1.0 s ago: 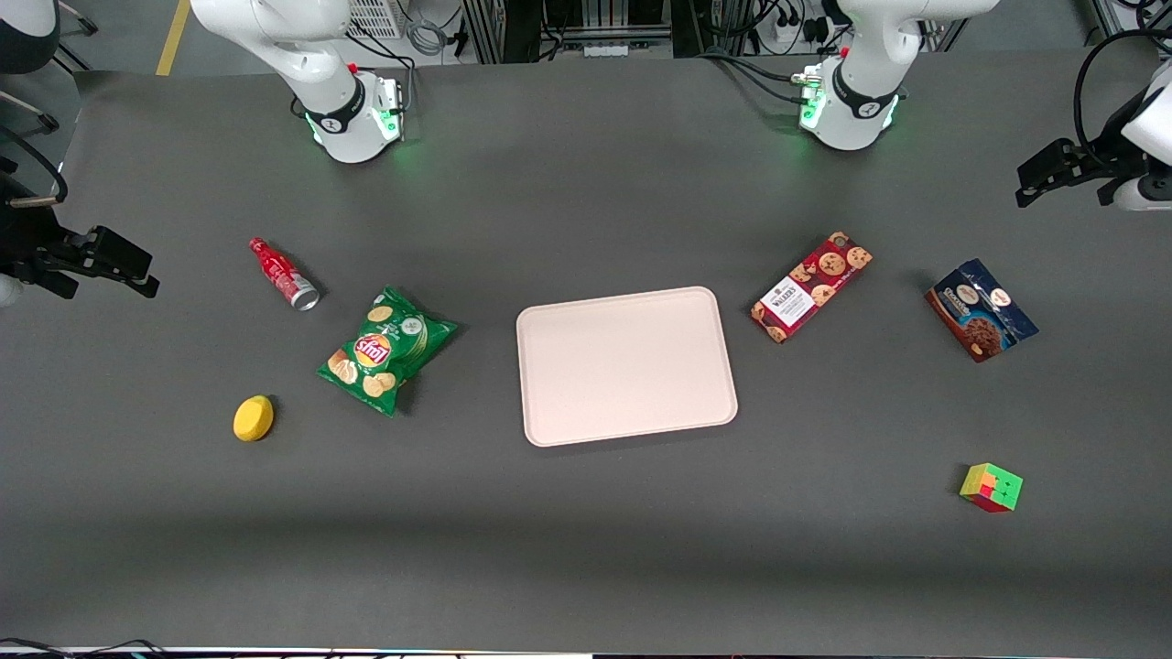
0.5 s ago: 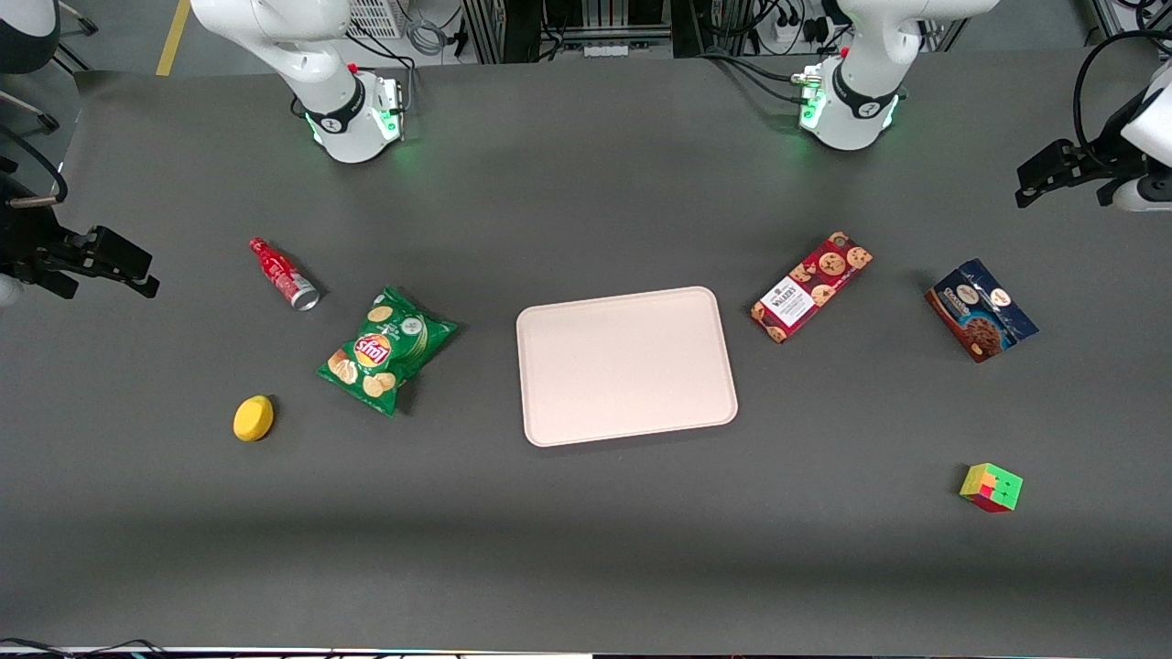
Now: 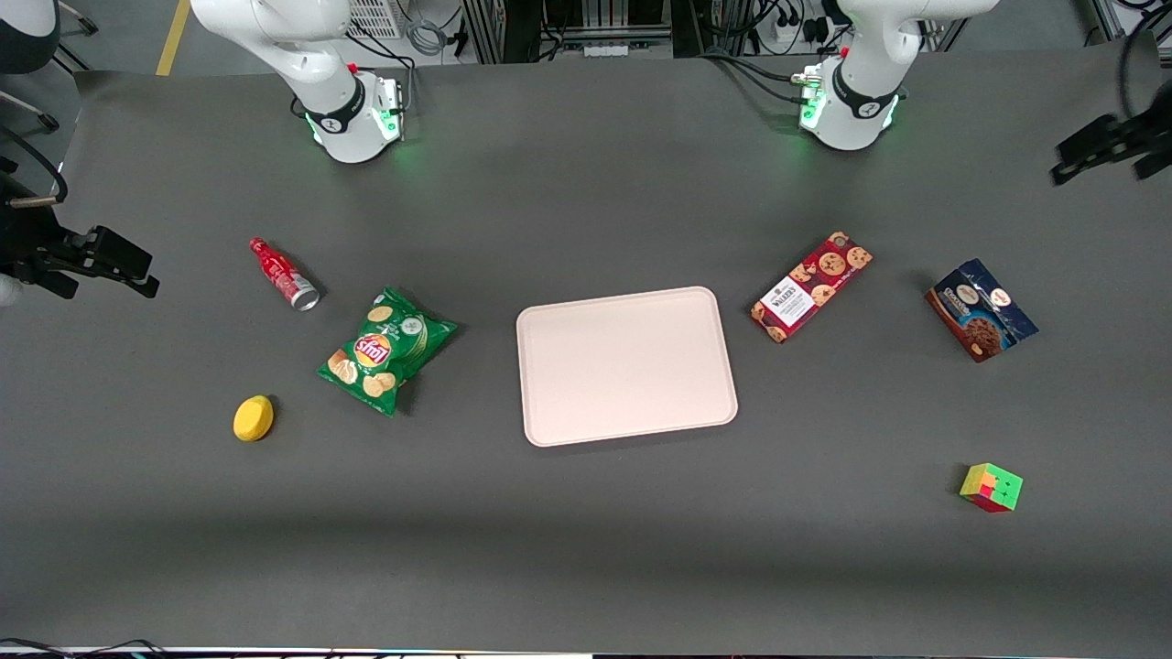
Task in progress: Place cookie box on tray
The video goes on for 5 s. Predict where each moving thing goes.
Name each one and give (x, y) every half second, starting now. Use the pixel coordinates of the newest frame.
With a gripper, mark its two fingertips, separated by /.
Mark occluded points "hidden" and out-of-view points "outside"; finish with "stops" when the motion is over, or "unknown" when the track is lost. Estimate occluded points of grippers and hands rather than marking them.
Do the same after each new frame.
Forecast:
blue cookie box: (980, 309) (980, 309) (980, 309) (980, 309) (980, 309) (985, 309) (989, 286) (819, 251) (720, 335) (712, 357) (712, 357)
right gripper: (1053, 179)/(1058, 152) (1104, 196)/(1112, 176) (1023, 284)/(1026, 273) (980, 317)/(983, 304) (971, 317)/(976, 302) (978, 313)/(982, 302) (993, 290)/(998, 279) (811, 264)/(824, 253) (709, 339)/(731, 335) (701, 353)/(725, 350) (718, 351)/(740, 346)

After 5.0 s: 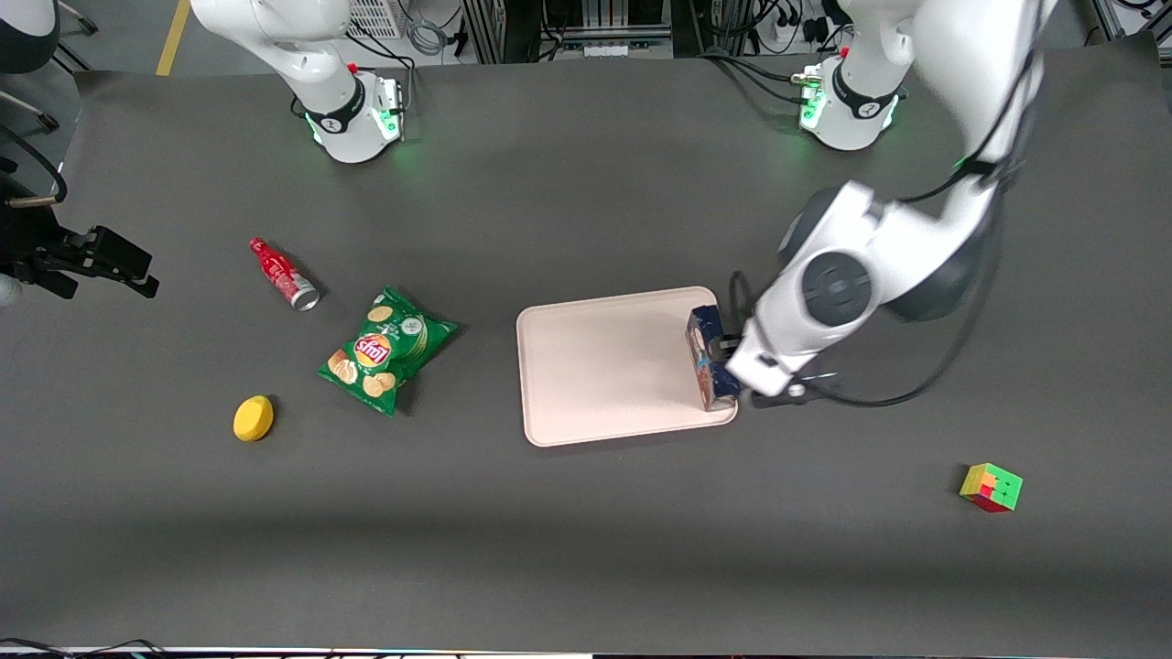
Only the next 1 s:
right gripper: (718, 351)/(740, 346) (954, 220)/(950, 194) (982, 205)/(980, 178)

